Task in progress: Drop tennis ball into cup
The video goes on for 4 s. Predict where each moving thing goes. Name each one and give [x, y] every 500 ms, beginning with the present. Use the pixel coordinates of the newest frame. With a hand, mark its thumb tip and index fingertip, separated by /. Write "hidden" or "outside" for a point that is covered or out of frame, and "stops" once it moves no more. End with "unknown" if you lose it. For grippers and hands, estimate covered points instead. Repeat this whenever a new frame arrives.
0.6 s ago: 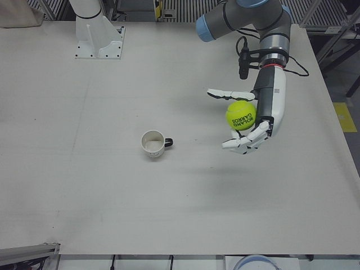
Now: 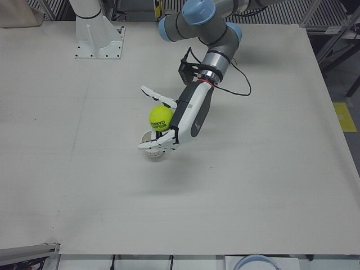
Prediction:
yellow tennis ball: [161, 118] [155, 122] [149, 127] [145, 129] [150, 126] [146, 124] [143, 123] hidden hidden
white robot hand: [141, 88]/[138, 147] [136, 92]/[133, 150] [130, 97]/[127, 154] [127, 100]/[124, 156] [132, 98]/[130, 157] [129, 96]/[126, 153] [127, 95]/[124, 151] [125, 97]/[127, 157] [123, 99]/[130, 163]

